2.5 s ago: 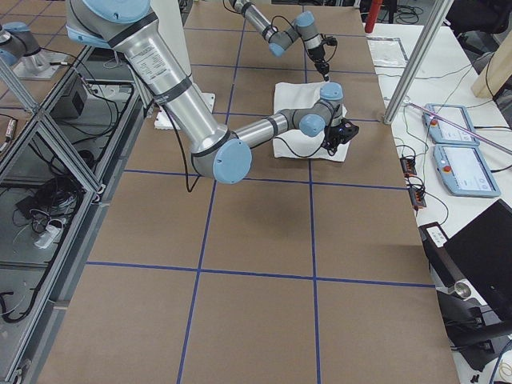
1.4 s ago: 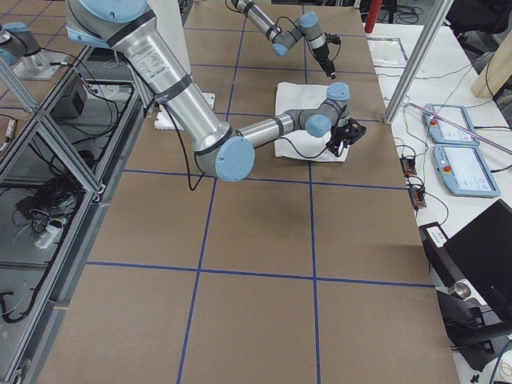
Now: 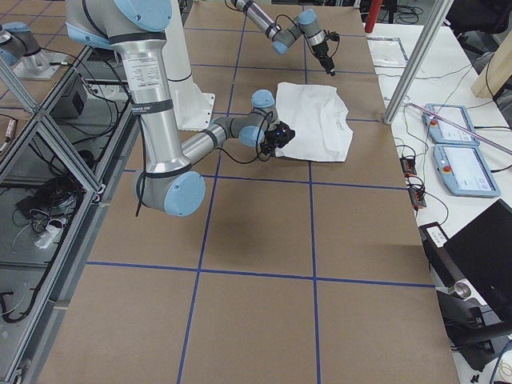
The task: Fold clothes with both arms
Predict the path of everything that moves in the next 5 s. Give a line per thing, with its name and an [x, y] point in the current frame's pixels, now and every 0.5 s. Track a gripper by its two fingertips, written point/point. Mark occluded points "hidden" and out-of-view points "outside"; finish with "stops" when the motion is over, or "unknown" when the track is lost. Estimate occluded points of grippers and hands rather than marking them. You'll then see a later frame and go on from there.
white shirt: [313, 123] [308, 125] [304, 126] [299, 128] [274, 132] [252, 135] [251, 135] [259, 131] [267, 128] [275, 124] [282, 123]
robot's left gripper: [330, 74]/[333, 76] [329, 73]/[333, 75] [322, 70]/[326, 72] [295, 73]/[299, 73] [270, 79]/[276, 79] [257, 88]/[263, 89] [254, 94]/[259, 96] [260, 96]/[261, 96] [272, 90]/[272, 90] [305, 89]/[305, 89] [328, 94]/[329, 94]
robot's right gripper: [286, 144]/[272, 156] [281, 148]/[273, 155] [281, 147]/[281, 147] [256, 140]/[256, 140] [216, 132]/[215, 132] [195, 128]/[194, 128] [202, 120]/[190, 127] [212, 117]/[196, 126] [215, 117]/[198, 126] [226, 116]/[209, 125] [243, 113]/[227, 124]

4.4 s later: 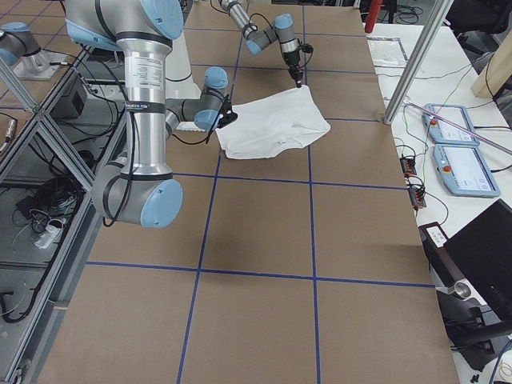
white shirt: [273, 125] [280, 123] [285, 122] stops
robot's left gripper: [295, 88]/[295, 88] [326, 93]/[326, 93] [323, 87]/[327, 88] [315, 74]/[319, 74] [313, 73]/[317, 73] [313, 72]/[317, 73] [312, 72]/[316, 73] [310, 71]/[314, 72] stops
robot's right gripper: [222, 117]/[205, 126] [240, 114]/[223, 125] [247, 115]/[233, 128] [240, 117]/[235, 130] [237, 122]/[240, 133] [238, 126]/[243, 134] [242, 128]/[247, 135] [245, 135]/[251, 143] [237, 138]/[241, 148] [238, 122]/[231, 135] [238, 125]/[224, 135]

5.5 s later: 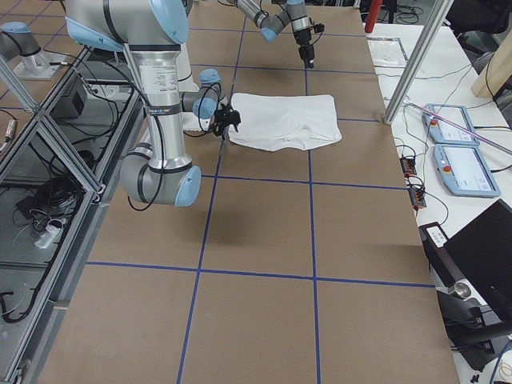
robot's left gripper: [308, 69]/[312, 69] [308, 69]/[312, 69] [308, 69]/[312, 69] [308, 68]/[313, 68] [300, 70]/[305, 69] [267, 77]/[272, 76] [241, 90]/[247, 91] [233, 94]/[237, 96] [234, 96]/[234, 97] [234, 92]/[234, 92] [222, 82]/[222, 82]
robot's right gripper: [237, 131]/[224, 139] [236, 133]/[226, 139] [236, 135]/[228, 140] [234, 137]/[230, 139] [233, 135]/[233, 136] [232, 132]/[231, 133] [230, 132]/[229, 132] [230, 132]/[229, 132] [230, 131]/[229, 131] [230, 129]/[229, 129] [221, 117]/[220, 117]

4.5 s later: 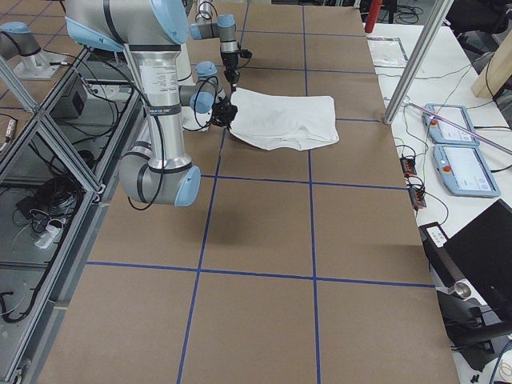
white shirt: [282, 120] [280, 118] [278, 116] [279, 115] [284, 118] [289, 120] [291, 120] [293, 120] stops
robot's left gripper: [234, 92]/[234, 92] [221, 82]/[221, 82] [234, 70]/[234, 70] [267, 72]/[268, 72] [289, 84]/[289, 84] [305, 87]/[305, 87] [315, 86]/[316, 86] [323, 75]/[328, 77] [319, 61]/[320, 64] [313, 30]/[311, 34] [309, 3]/[305, 7]
robot's right gripper: [230, 129]/[229, 129] [221, 116]/[220, 116] [236, 106]/[235, 107] [271, 108]/[271, 108] [292, 121]/[292, 122] [304, 124]/[304, 125] [316, 127]/[314, 128] [333, 133]/[323, 144] [334, 162]/[327, 179] [320, 209]/[319, 233] [293, 250]/[295, 277]

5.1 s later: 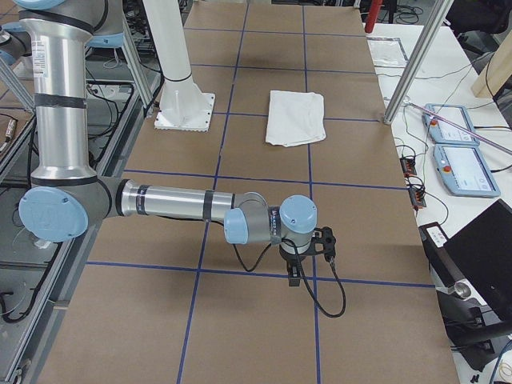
robot's left gripper: outside/[304, 4] outside outside outside outside stops
robot's right gripper: [291, 251]/[293, 279] [288, 242]/[290, 270] [289, 237]/[292, 265] [289, 235]/[292, 262] [291, 231]/[293, 258] [290, 230]/[292, 257] [290, 228]/[292, 256] [291, 226]/[293, 254] [292, 225]/[295, 252] [294, 222]/[298, 249] [296, 220]/[300, 247]

